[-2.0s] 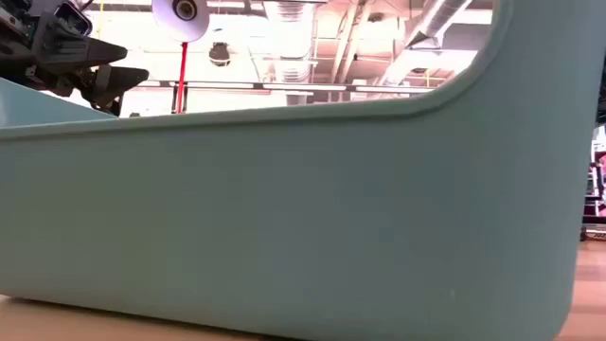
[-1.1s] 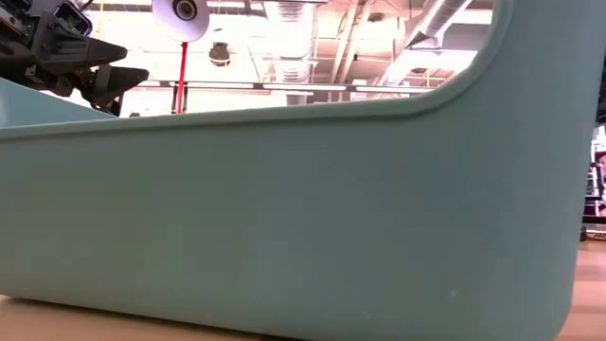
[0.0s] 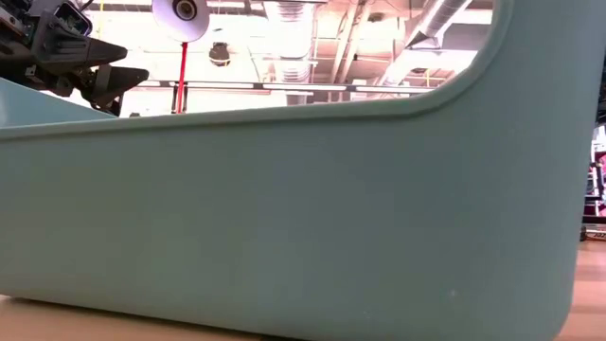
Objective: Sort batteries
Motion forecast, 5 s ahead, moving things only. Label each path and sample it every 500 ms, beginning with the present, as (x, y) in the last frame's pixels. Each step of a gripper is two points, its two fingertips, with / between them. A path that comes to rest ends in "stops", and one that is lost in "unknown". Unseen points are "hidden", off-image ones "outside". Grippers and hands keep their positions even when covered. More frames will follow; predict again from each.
robot's right gripper: (505, 125)/(477, 141) (505, 125)/(477, 141) (505, 125)/(477, 141) (505, 125)/(477, 141) (500, 103)/(472, 121) (487, 70)/(463, 95) (458, 60)/(453, 86) (468, 82)/(486, 97) (473, 72)/(493, 88) (475, 76)/(497, 92) (476, 76)/(497, 94)

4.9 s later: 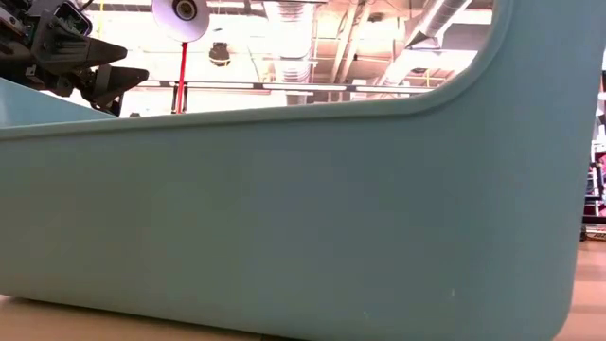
robot's right gripper: (476, 75)/(496, 93) (481, 80)/(503, 98) (518, 126)/(554, 133) (520, 162)/(556, 162) (515, 184)/(545, 184) (525, 206)/(546, 205) (530, 211)/(531, 211) (509, 200)/(509, 200) (520, 197)/(520, 197) (507, 198)/(507, 198) (485, 197)/(486, 197)

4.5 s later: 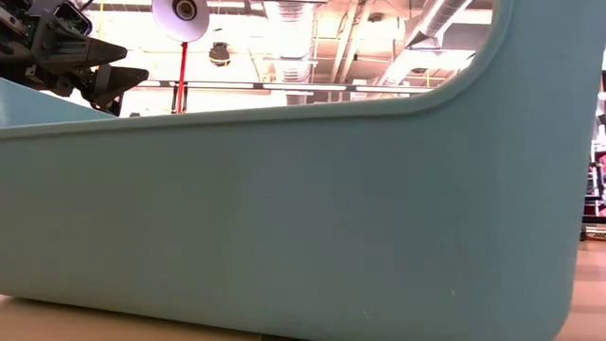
robot's left gripper: (146, 83)/(126, 65) (146, 83)/(126, 65) (146, 83)/(126, 65) (146, 83)/(126, 65) (146, 83)/(126, 65) (146, 83)/(126, 65) (146, 83)/(126, 65) (146, 83)/(126, 65) (146, 89)/(132, 61) (165, 93)/(157, 72) (221, 79)/(214, 59)
robot's right gripper: (507, 198)/(507, 198) (485, 197)/(486, 197) (482, 197)/(483, 197) (483, 197)/(486, 197) (479, 196)/(485, 197) (475, 178)/(481, 179) (468, 121)/(473, 124) (498, 97)/(501, 102) (522, 129)/(524, 133) (522, 131)/(522, 135) (555, 155)/(554, 157)

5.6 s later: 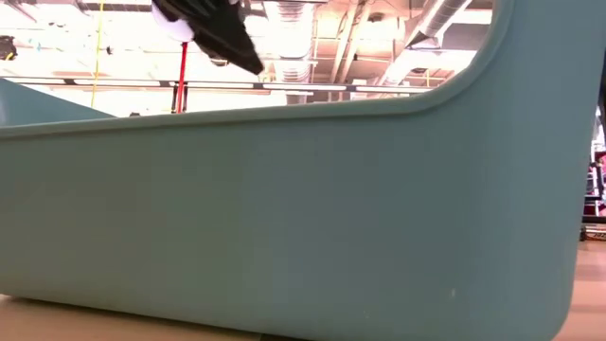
teal plastic basket: (284, 185) (284, 185) (284, 185) (284, 185) (285, 185) (286, 185) (295, 159) (311, 55) (307, 100) (303, 145) (314, 181)
robot's left gripper: (263, 67)/(254, 49) (278, 67)/(270, 46) (268, 64)/(256, 39) (292, 98)/(282, 82) (295, 146)/(287, 134) (259, 196)/(253, 194) (244, 160)/(244, 159) (268, 97)/(268, 97) (283, 133)/(283, 133) (278, 149)/(278, 149) (301, 174)/(301, 174)
robot's right gripper: outside (604, 132)/(599, 136) (604, 132)/(598, 135) (599, 131)/(593, 135) (598, 127)/(592, 131) (597, 126)/(591, 130) (596, 124)/(590, 128) (595, 123)/(589, 127) (539, 147)/(541, 149) (492, 154)/(494, 155) (457, 148)/(459, 149)

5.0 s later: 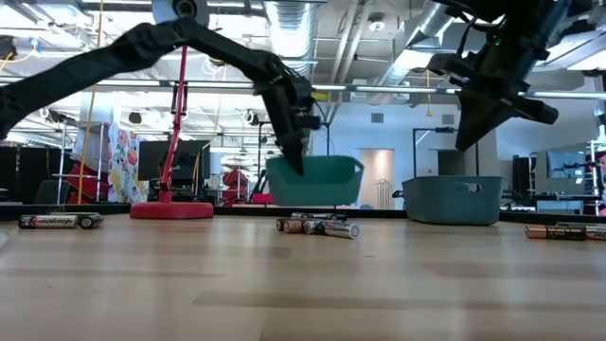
teal plastic basket: (314, 181) (312, 190) (315, 198) (308, 197) (314, 196) (322, 195) (315, 194) (309, 193) (292, 193) (287, 194) (288, 195)
silver and black battery: (328, 218) (328, 218) (333, 221) (353, 224) (390, 228) (432, 233) (475, 238) (524, 245) (569, 251) (590, 254) (596, 256)
robot's left gripper: (301, 174)/(301, 174) (303, 181)/(303, 181) (294, 203)/(294, 203) (275, 201)/(275, 201) (268, 195)/(268, 195) (317, 197)/(317, 197) (282, 187)/(282, 187) (275, 189)/(276, 189) (253, 185)/(255, 186) (247, 182)/(257, 185) (247, 171)/(258, 175)
robot's right gripper: (457, 148)/(459, 149) (457, 147)/(459, 148) (457, 146)/(459, 147) (469, 140)/(470, 141) (485, 134)/(486, 136) (480, 136)/(481, 137) (472, 134)/(474, 135) (471, 133)/(473, 134) (473, 132)/(474, 133) (482, 129)/(483, 130) (477, 125)/(478, 126)

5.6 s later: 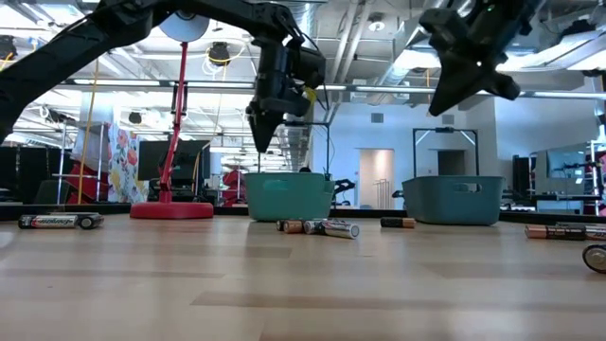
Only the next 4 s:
robot's left gripper: (257, 151)/(259, 152) (223, 171)/(223, 171) (233, 184)/(233, 182) (238, 183)/(239, 180) (244, 182)/(246, 177) (260, 138)/(261, 132) (264, 82)/(265, 77) (224, 90)/(225, 83) (225, 89)/(226, 82)
robot's right gripper: (431, 112)/(432, 113) (430, 115)/(431, 116) (429, 117)/(430, 118) (429, 117)/(431, 118) (431, 118)/(433, 119) (424, 112)/(426, 113) (428, 121)/(436, 124) (452, 148)/(467, 150) (471, 190)/(495, 190)

